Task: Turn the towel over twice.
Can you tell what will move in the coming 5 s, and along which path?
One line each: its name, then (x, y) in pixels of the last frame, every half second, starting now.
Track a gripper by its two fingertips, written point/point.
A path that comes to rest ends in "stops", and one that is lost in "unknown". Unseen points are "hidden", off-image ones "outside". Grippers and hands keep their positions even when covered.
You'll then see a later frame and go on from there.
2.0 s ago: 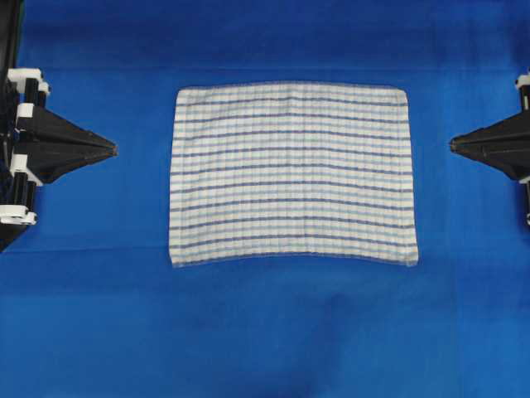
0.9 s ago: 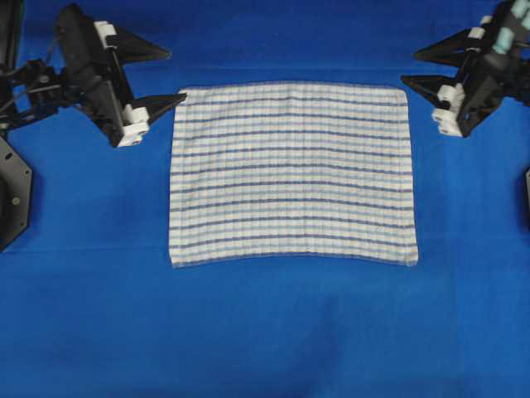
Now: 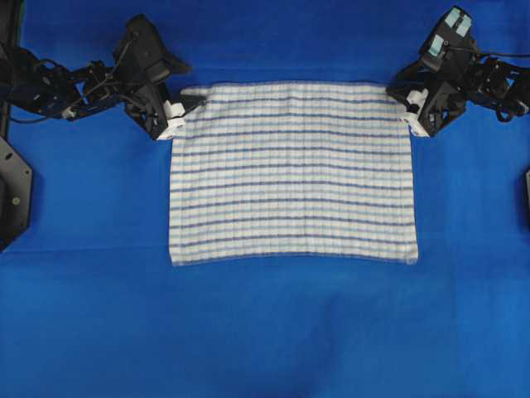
blue-striped white towel: (292, 172) (292, 170) (291, 121) (289, 43) (292, 12) (293, 40) (290, 105) (288, 135) (288, 156) (289, 164) (289, 165)
robot's left gripper: (190, 57)/(208, 91) (198, 76)/(200, 79) (193, 13)/(195, 17) outside outside (171, 5)/(173, 10) (179, 128)/(179, 132) (191, 197)/(191, 201) (193, 224)/(193, 229) (195, 209)/(192, 251) (186, 179)/(184, 224)
robot's right gripper: (388, 102)/(408, 73) (394, 92)/(403, 79) (399, 40)/(409, 27) outside outside (425, 37)/(434, 17) (413, 145)/(418, 129) (401, 214)/(404, 198) (400, 242)/(402, 226) (399, 255)/(403, 215) (388, 238)/(389, 187)

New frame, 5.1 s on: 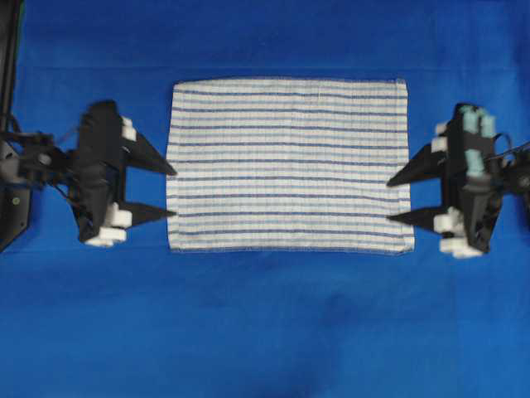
blue-striped white towel: (289, 165) (289, 165) (289, 165) (289, 165) (289, 165) (289, 164) (289, 161) (288, 116) (287, 48) (285, 9) (294, 37)
robot's left gripper: (184, 169)/(182, 214) (168, 125)/(169, 174) (170, 72)/(182, 116) (184, 53)/(201, 90) (190, 55)/(206, 89) (201, 77)/(204, 82) (195, 79)/(197, 83) (190, 21)/(192, 26) outside outside outside/(182, 3)
robot's right gripper: (389, 230)/(389, 177) (404, 170)/(410, 112) (397, 112)/(418, 64) (387, 101)/(410, 63) (386, 109)/(409, 75) (392, 99)/(401, 86) (393, 98)/(402, 85) (401, 47)/(412, 33) outside outside (424, 17)/outside

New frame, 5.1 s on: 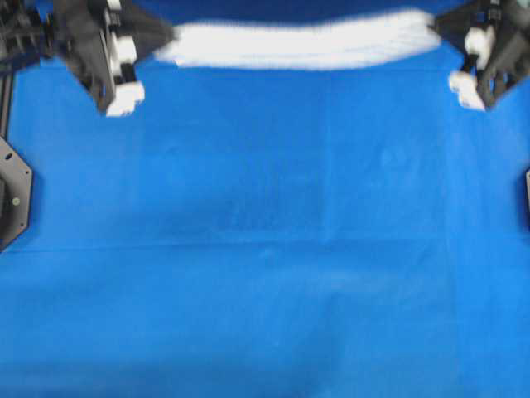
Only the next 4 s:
blue-striped white towel: (296, 43) (290, 114) (289, 129) (288, 143) (287, 157) stops
robot's left gripper: (184, 23)/(186, 29) (188, 141)/(189, 146) (195, 208)/(194, 213) (197, 229)/(197, 234) (199, 218)/(195, 247) (195, 206)/(188, 256) (176, 167)/(170, 225) (103, 120)/(101, 180) (82, 127)/(81, 182)
robot's right gripper: (423, 40)/(436, 20) (411, 140)/(419, 122) (396, 203)/(401, 186) (397, 223)/(401, 206) (396, 233)/(404, 199) (394, 221)/(406, 175) (426, 177)/(438, 121) (474, 152)/(488, 98) (473, 164)/(485, 116)

